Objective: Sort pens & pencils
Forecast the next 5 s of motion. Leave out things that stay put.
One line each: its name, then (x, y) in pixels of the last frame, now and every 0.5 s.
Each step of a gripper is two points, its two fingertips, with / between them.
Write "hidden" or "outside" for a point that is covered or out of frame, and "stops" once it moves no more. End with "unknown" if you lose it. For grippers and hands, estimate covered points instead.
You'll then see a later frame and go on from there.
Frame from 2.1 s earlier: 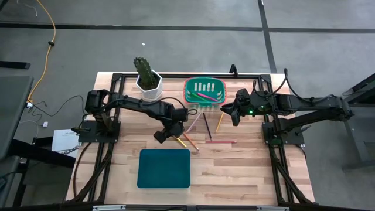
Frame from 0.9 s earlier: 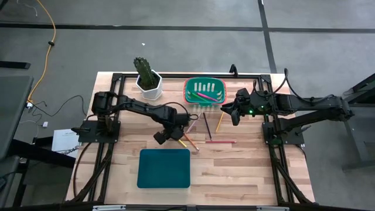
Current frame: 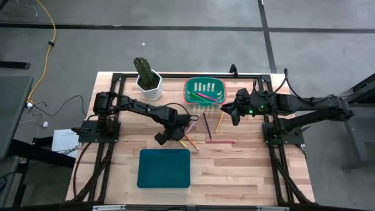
yellow pen: (178, 138) (178, 138) (178, 138) (183, 137) (188, 129) (194, 112) (200, 96) (204, 91) (206, 90) (205, 98) (204, 100)
robot's left gripper: (177, 134)/(173, 137) (174, 136)/(172, 138) (173, 136)/(171, 138) (179, 134)/(178, 135) (185, 127)/(183, 128) (190, 106)/(189, 108) (194, 95)/(193, 97) (199, 90)/(198, 92) (200, 89)/(199, 91) (200, 86)/(200, 90) (190, 98)/(189, 102)

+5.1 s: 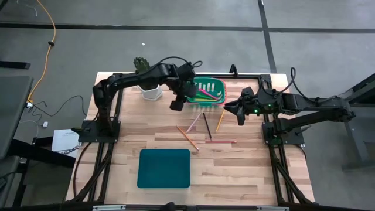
robot's left gripper: (190, 98)/(189, 101) (184, 102)/(183, 105) (176, 113)/(175, 116) (175, 118)/(175, 121) (181, 120)/(181, 123) (188, 126)/(189, 129) (188, 123)/(189, 125) (189, 126)/(191, 129) (190, 121)/(191, 123) (189, 122)/(191, 124) (194, 125)/(196, 127)
robot's right gripper: (223, 107)/(224, 105) (223, 107)/(224, 105) (223, 108)/(224, 106) (217, 112)/(218, 109) (213, 115)/(214, 113) (213, 114)/(214, 112) (217, 108)/(219, 106) (224, 107)/(225, 105) (225, 109)/(226, 106) stops

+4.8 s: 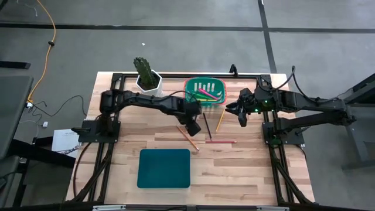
robot's left gripper: (191, 124)/(193, 127) (195, 120)/(196, 123) (193, 120)/(194, 123) (191, 124)/(192, 127) (190, 125)/(192, 128) (189, 126)/(191, 128) (189, 127)/(191, 130) (188, 129)/(190, 131) (188, 130)/(189, 130) (191, 130)/(191, 131) (196, 131)/(196, 131)

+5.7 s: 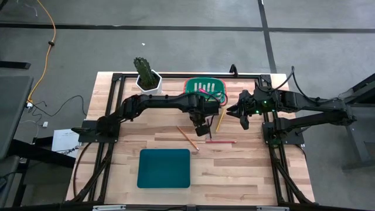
robot's left gripper: (199, 120)/(199, 121) (197, 106)/(197, 107) (196, 98)/(196, 99) (195, 91)/(195, 92) (194, 90)/(195, 92) (195, 88)/(196, 91) (199, 73)/(200, 75) (186, 71)/(187, 75) (164, 94)/(164, 98) (130, 77)/(130, 81) (104, 94)/(104, 96)
robot's right gripper: (226, 113)/(226, 110) (226, 113)/(227, 111) (226, 113)/(227, 111) (226, 112)/(227, 110) (226, 112)/(227, 110) (226, 112)/(227, 110) (224, 109)/(224, 107) (213, 108)/(214, 106) (205, 123)/(206, 121) (197, 120)/(197, 118) (197, 117)/(197, 114)

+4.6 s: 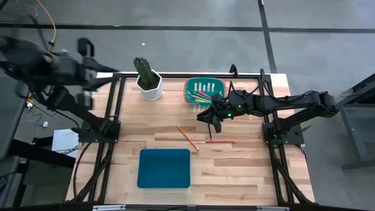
robot's left gripper: (120, 73)/(120, 78) (110, 96)/(110, 99) (104, 98)/(104, 102) (91, 106)/(91, 111) (94, 95)/(94, 99) (120, 103)/(120, 106) (128, 105)/(129, 108) (128, 105)/(128, 108) (129, 110)/(128, 112) stops
robot's right gripper: (197, 119)/(197, 116) (197, 117)/(197, 114) (197, 119)/(198, 117) (197, 120)/(198, 118) (200, 124)/(200, 122) (211, 134)/(212, 132) (214, 138)/(215, 136) (218, 139)/(218, 136) (221, 140)/(221, 138) (222, 143)/(223, 141) (220, 143)/(220, 141)

